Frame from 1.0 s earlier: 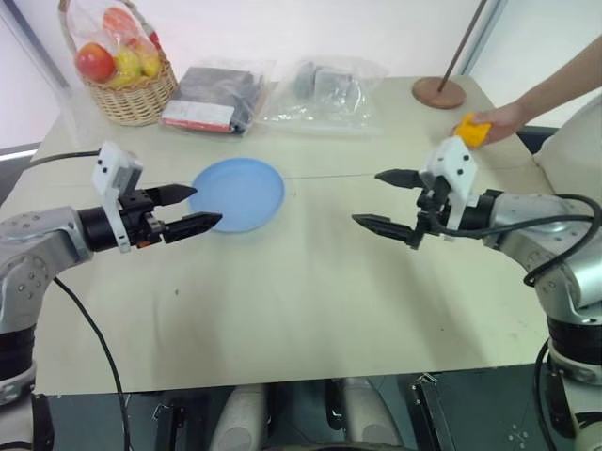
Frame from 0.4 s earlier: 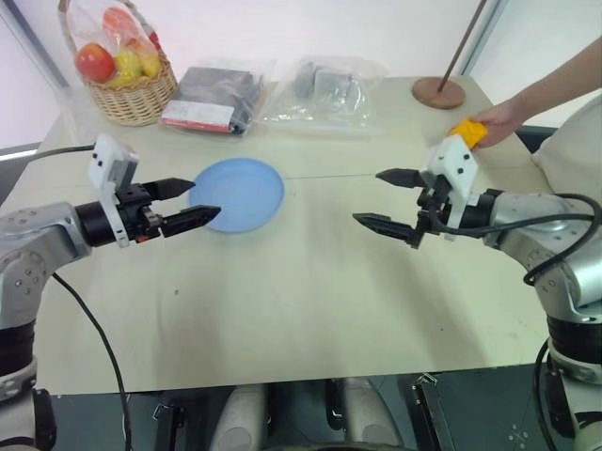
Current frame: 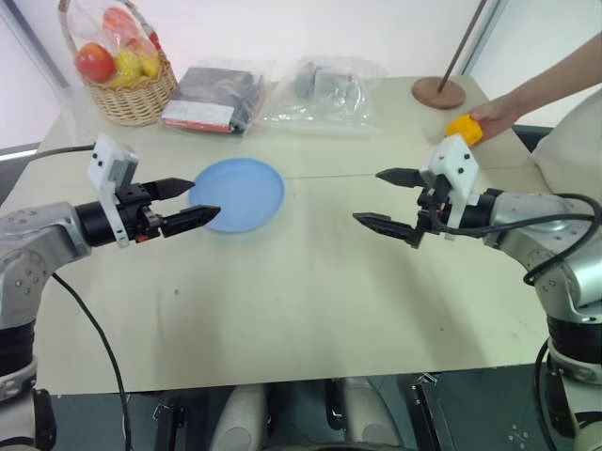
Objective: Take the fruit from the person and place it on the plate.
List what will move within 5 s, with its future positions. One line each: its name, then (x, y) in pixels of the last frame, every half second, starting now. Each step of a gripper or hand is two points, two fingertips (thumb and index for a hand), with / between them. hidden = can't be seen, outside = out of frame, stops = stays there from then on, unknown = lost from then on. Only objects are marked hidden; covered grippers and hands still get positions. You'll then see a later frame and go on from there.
yellow bell pepper: (464, 131) (407, 77) (215, 79) (167, 85) (170, 88) (167, 89) (165, 92) (166, 96) (197, 135) (225, 170) (238, 196)
left gripper: (196, 184)/(221, 209) (195, 183)/(221, 207) (189, 178)/(217, 203) (164, 161)/(206, 173) (118, 110)/(171, 120) (126, 102)/(178, 112) (134, 98)/(185, 104) (144, 98)/(183, 106) (182, 132)/(212, 147) (215, 166)/(237, 182) (229, 192)/(248, 207)
human hand: (470, 116)/(455, 126) (412, 58)/(398, 73) (209, 61)/(216, 67) (158, 66)/(171, 70) (162, 70)/(175, 73) (158, 71)/(172, 74) (156, 75)/(171, 77) (156, 79)/(171, 81) (353, 127)/(356, 124) (489, 158)/(483, 150) (490, 161)/(483, 152)

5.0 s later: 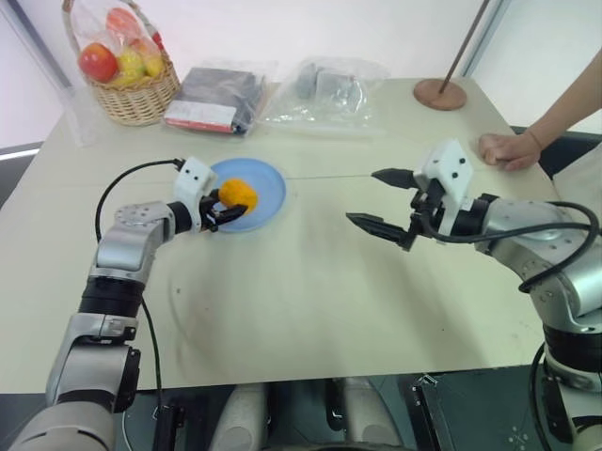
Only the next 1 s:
yellow bell pepper: (238, 196) (230, 211) (232, 210)
left gripper: (229, 192)/(248, 207) (228, 186)/(254, 207) (163, 175)/(189, 204)

